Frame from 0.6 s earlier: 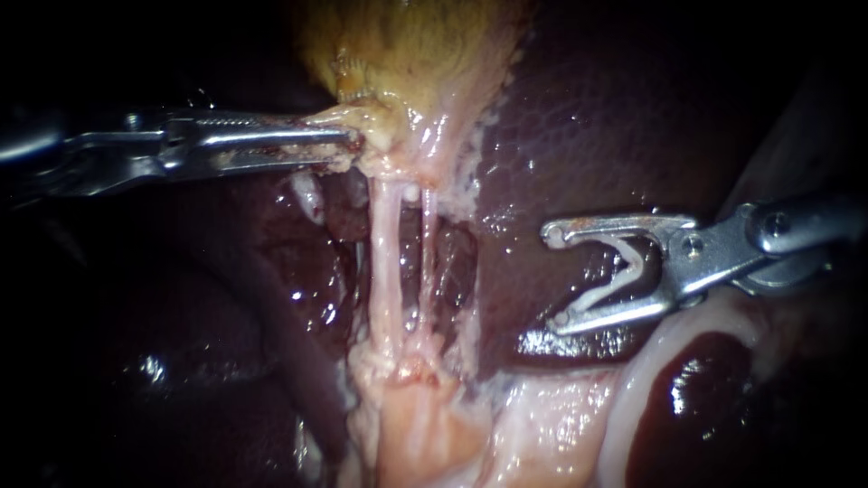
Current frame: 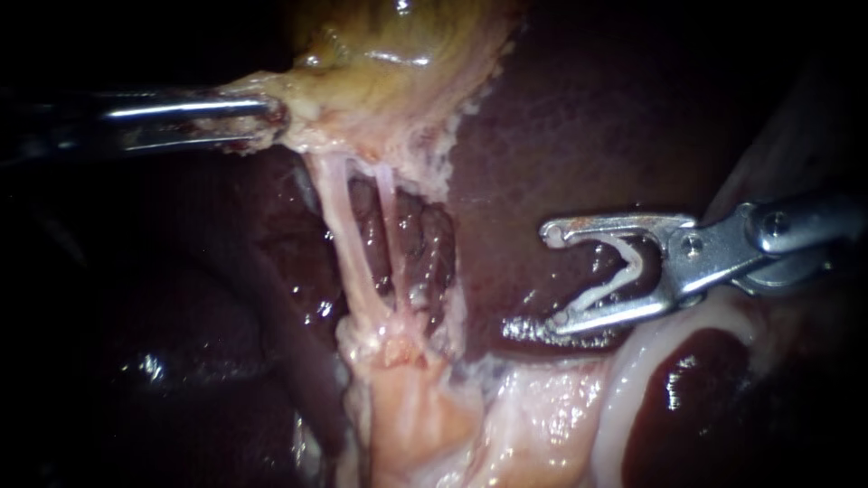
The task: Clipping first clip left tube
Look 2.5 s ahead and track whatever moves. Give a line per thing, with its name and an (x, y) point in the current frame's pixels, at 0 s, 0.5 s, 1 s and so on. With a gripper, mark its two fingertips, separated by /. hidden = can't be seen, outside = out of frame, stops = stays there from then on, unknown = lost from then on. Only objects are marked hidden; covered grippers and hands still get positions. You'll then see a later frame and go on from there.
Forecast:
white surgical clip: (601, 274) (501, 307) (439, 308) (386, 302) (342, 340) (328, 374)
left gripper: (285, 110)/(282, 127) (281, 113)/(279, 131) (286, 117)/(283, 134) (293, 120)/(290, 138) (294, 123)/(292, 140) (293, 131)/(291, 149)
right gripper: (545, 233)/(551, 325) (443, 263)/(443, 365) (387, 269)/(383, 365) (341, 270)/(334, 354) (295, 309)/(289, 393) (279, 341)/(276, 430)

